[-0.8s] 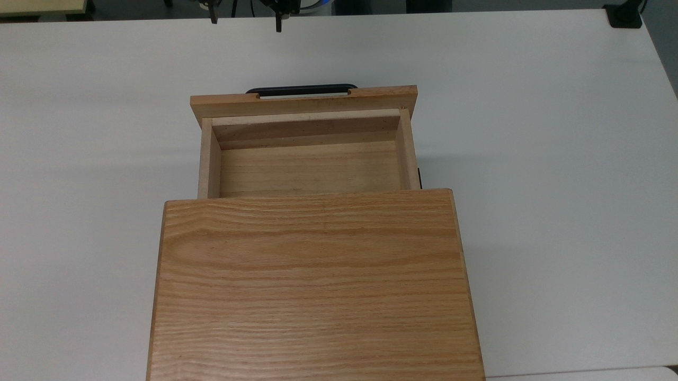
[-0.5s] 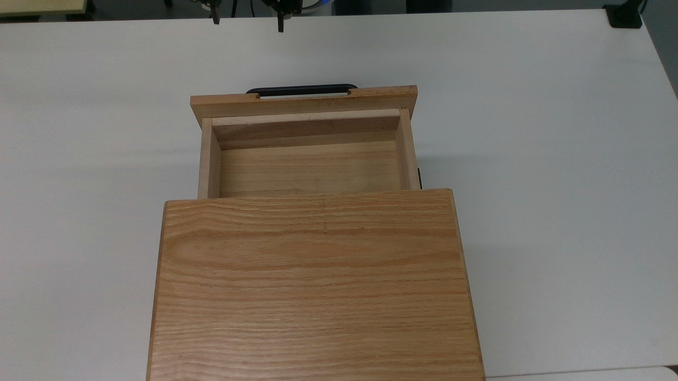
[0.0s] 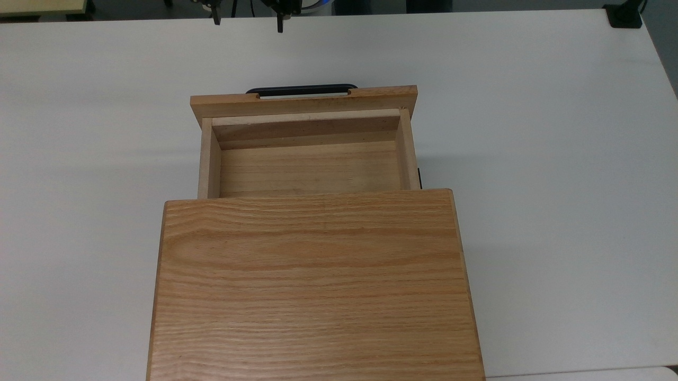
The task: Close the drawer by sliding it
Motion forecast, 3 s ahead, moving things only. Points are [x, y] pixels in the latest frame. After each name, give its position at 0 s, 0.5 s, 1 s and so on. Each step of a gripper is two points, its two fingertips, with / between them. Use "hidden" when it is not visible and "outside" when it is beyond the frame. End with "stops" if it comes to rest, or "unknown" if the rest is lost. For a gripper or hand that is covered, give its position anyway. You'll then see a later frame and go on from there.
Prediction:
wooden drawer with black handle: [308, 166] [308, 166] [308, 167] [310, 196] [312, 247] [313, 276] [314, 277]
gripper: [222, 20]/[279, 27] [253, 32]/[270, 34] [304, 76]/[306, 75] [316, 128]/[316, 128] [319, 184]/[319, 184] [317, 214]/[318, 214] [297, 107]/[307, 107]

